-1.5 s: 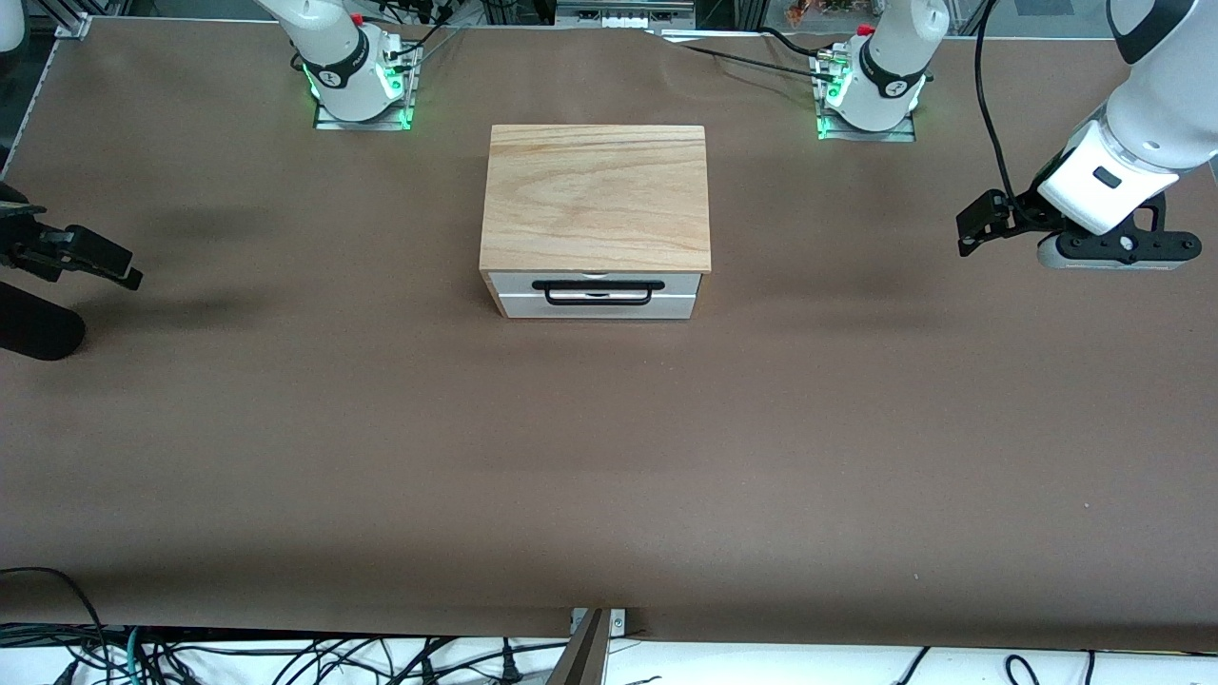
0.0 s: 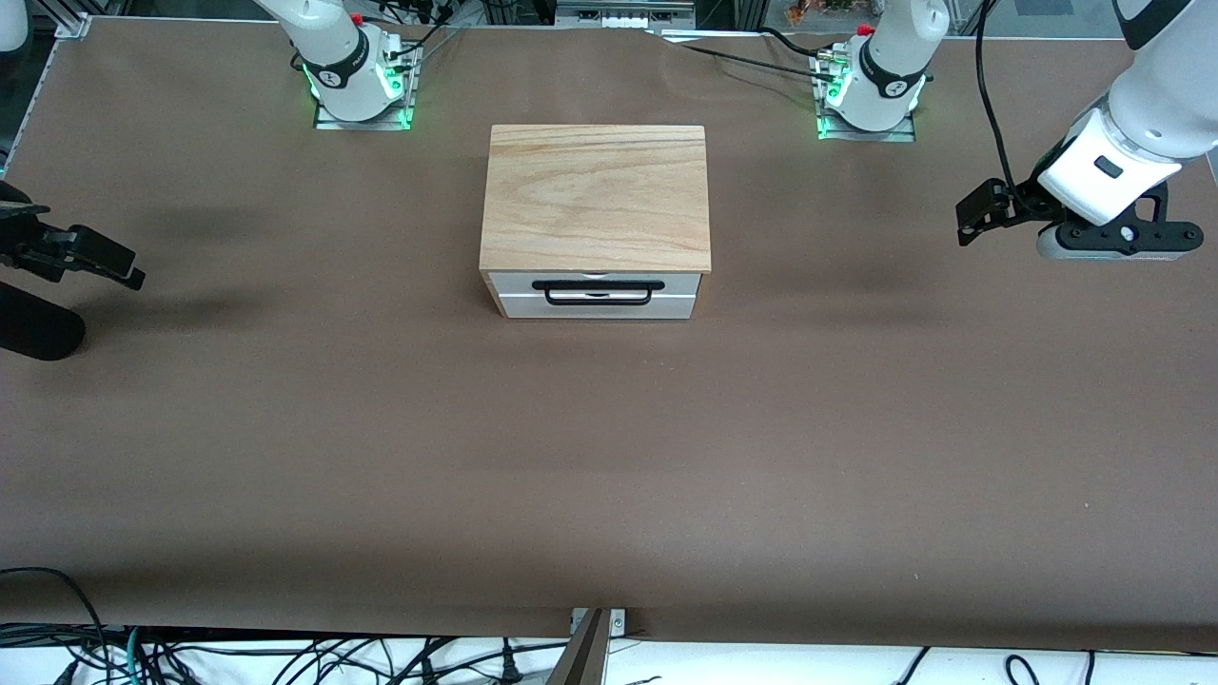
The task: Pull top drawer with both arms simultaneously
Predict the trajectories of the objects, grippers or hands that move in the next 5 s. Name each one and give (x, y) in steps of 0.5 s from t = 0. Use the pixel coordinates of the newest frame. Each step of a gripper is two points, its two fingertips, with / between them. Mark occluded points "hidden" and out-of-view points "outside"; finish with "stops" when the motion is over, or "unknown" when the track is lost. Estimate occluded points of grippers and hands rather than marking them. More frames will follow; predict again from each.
robot's left gripper: (963, 237)/(1037, 238) (965, 237)/(1039, 238) (964, 237)/(1038, 238) (931, 230)/(1001, 234) (821, 257)/(874, 268) (715, 310)/(740, 329) (645, 308)/(658, 331) (638, 305)/(641, 328) (626, 296)/(628, 310) (625, 295)/(626, 305) (623, 295)/(624, 300)
robot's right gripper: (64, 276)/(136, 283) (64, 276)/(136, 283) (63, 276)/(136, 283) (126, 299)/(194, 304) (253, 322)/(297, 325) (333, 357)/(347, 363) (414, 371)/(418, 361) (501, 356)/(503, 333) (543, 340)/(544, 314) (558, 312)/(554, 285) (563, 303)/(561, 287)

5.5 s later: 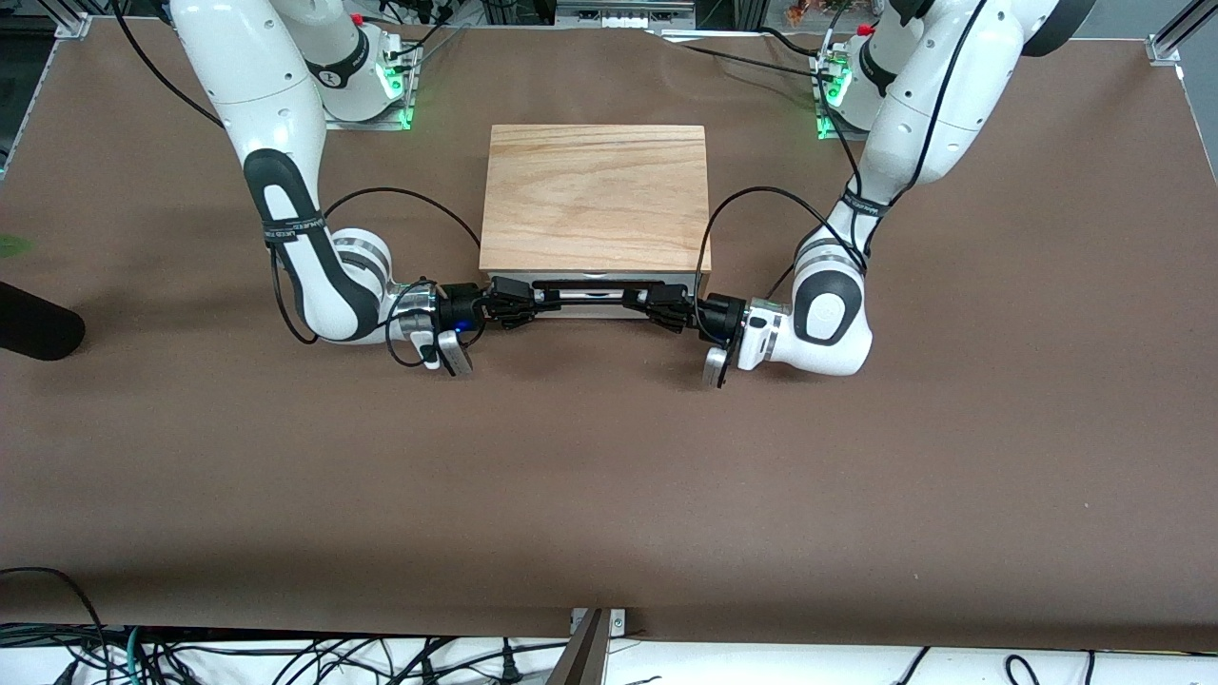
white-fronted wooden top drawer with black handle: (596, 221) (594, 227) (592, 245) (592, 271) (592, 287) stops
robot's left gripper: (623, 295)/(624, 300) (623, 298)/(624, 303) (621, 325)/(622, 328) (619, 351)/(620, 354) (620, 367)/(621, 369) (618, 369)/(620, 374) (625, 366)/(629, 380) (633, 363)/(641, 381) (655, 365)/(666, 390) (696, 358)/(722, 389) (781, 331)/(833, 364)
robot's right gripper: (563, 301)/(562, 296) (562, 304)/(562, 299) (560, 330)/(559, 326) (557, 357)/(556, 353) (557, 373)/(556, 369) (557, 379)/(555, 373) (550, 387)/(546, 365) (549, 388)/(544, 365) (525, 414)/(526, 396) (435, 464)/(438, 452) (427, 460)/(435, 454)

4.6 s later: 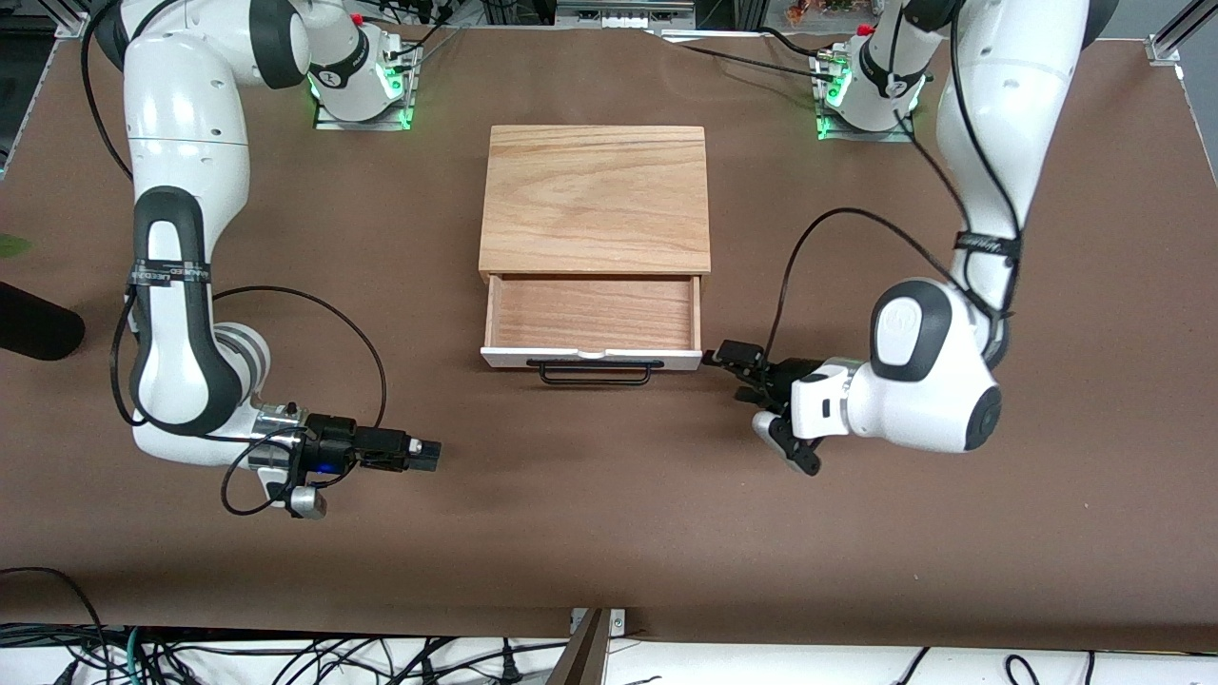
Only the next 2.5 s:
robot's left gripper: (705, 357)/(734, 389) (796, 330)/(849, 362) (922, 307)/(996, 336) (964, 286)/(1040, 308) (957, 247)/(1031, 266) (964, 227)/(1037, 245)
robot's right gripper: (438, 463)/(441, 451) (426, 458)/(436, 455) (382, 439)/(414, 444) (310, 410)/(362, 412) (144, 389)/(224, 387) (8, 305)/(97, 313)

